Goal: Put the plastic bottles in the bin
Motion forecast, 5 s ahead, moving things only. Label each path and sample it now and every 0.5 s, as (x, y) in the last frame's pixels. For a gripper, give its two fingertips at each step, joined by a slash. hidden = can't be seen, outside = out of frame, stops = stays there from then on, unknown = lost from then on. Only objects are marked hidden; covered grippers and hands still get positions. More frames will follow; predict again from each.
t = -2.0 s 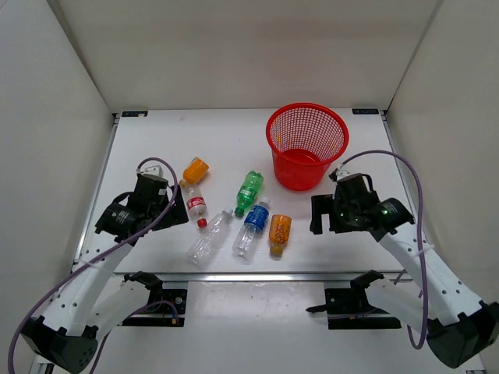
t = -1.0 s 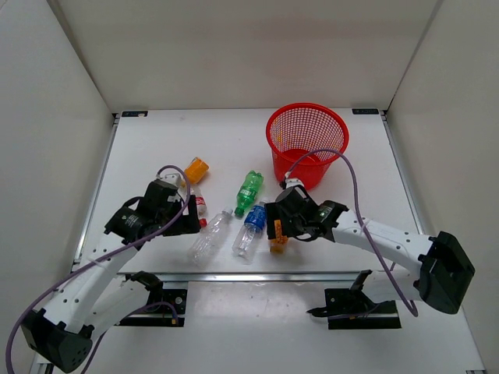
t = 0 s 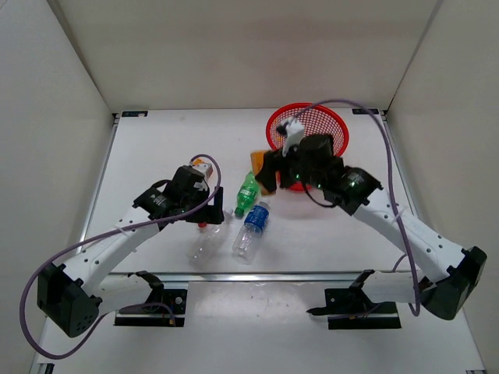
orange bottle with patterned label: (263, 171) (309, 128) (299, 162) (300, 162) (300, 161) (300, 161) (299, 160) (296, 157) stops
blue-label bottle: (251, 229) (254, 228) (253, 228) (258, 193) (260, 124) (302, 116) (306, 151) stops
green bottle: (249, 192) (251, 192) (250, 191) (249, 192) (249, 192) (249, 192) (249, 192) (249, 192) (249, 192) (252, 189) (271, 136)
robot's left gripper: (197, 216)/(223, 218) (228, 216)/(251, 224) (239, 223)/(262, 234) (255, 219)/(271, 228) (249, 129)/(271, 131) (290, 114)/(317, 116) (235, 146)/(263, 149) (161, 223)/(187, 216) (163, 233)/(189, 228) (167, 233)/(193, 229) (176, 235)/(202, 232)
robot's right gripper: (258, 176)/(275, 167) (298, 127)/(322, 123) (315, 126)/(348, 122) (363, 172)/(395, 182) (363, 193)/(394, 204) (359, 200)/(390, 210) (330, 187)/(362, 186) (242, 202)/(269, 192) (236, 189)/(263, 189) (246, 188)/(260, 188) (237, 141)/(255, 138)

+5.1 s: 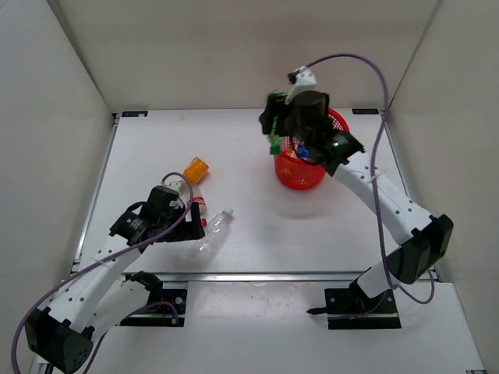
green bottle: (276, 122) (287, 148) (296, 161) (296, 161) (296, 161) (296, 161) (296, 161) hidden hidden hidden hidden
clear unlabelled bottle: (211, 237) (212, 236) (209, 236) (226, 206) (254, 157) (304, 105) (323, 138) (309, 148) stops
red-label bottle: (197, 203) (196, 203) (196, 203) (196, 204) (196, 205) (196, 205) (196, 205) (196, 205) (196, 205) (199, 203) (217, 187)
robot's left gripper: (178, 236)/(203, 233) (182, 233)/(207, 232) (192, 235)/(217, 237) (214, 239)/(227, 243) (245, 145)/(261, 147) (301, 115)/(314, 112) (309, 140)/(331, 138) (205, 158)/(231, 154) (139, 235)/(166, 222) (134, 233)/(162, 220) (138, 222)/(166, 210)
robot's right gripper: (262, 117)/(281, 116) (289, 125)/(317, 125) (313, 133)/(342, 134) (338, 162)/(368, 168) (354, 190)/(382, 202) (351, 192)/(380, 203) (359, 187)/(389, 198) (295, 178)/(325, 170) (204, 203)/(225, 185) (192, 207)/(214, 194) (206, 212)/(219, 204)

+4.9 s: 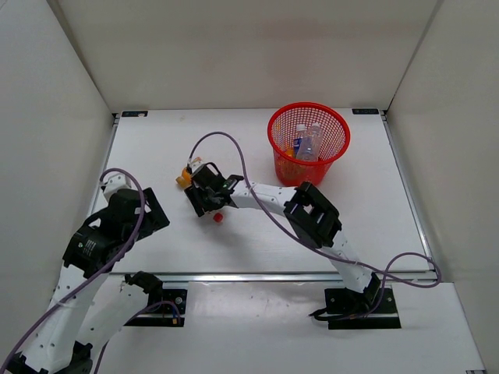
red-label bottle: (208, 200) (239, 153) (310, 119) (327, 134) stops
plain orange bottle: (191, 172) (193, 173) (193, 173) (193, 173) (192, 175) (191, 182) (191, 182) (200, 172) (268, 107) (291, 119) (287, 141)
robot's left gripper: (135, 226)/(163, 214) (153, 203)/(180, 194) (165, 176)/(190, 172) (178, 162)/(200, 163) (184, 162)/(204, 166) (189, 175)/(206, 178) (182, 187)/(203, 189) (193, 178)/(209, 178) (264, 97)/(283, 99) (287, 121)/(304, 123) (278, 121)/(302, 125)
robot's right gripper: (198, 211)/(212, 202) (231, 160)/(247, 153) (303, 118)/(321, 117) (308, 126)/(336, 127) (317, 123)/(347, 124) (337, 128)/(368, 132) (339, 145)/(370, 149) (352, 152)/(385, 159) (361, 168)/(394, 176) (361, 171)/(394, 180) (359, 177)/(392, 186)

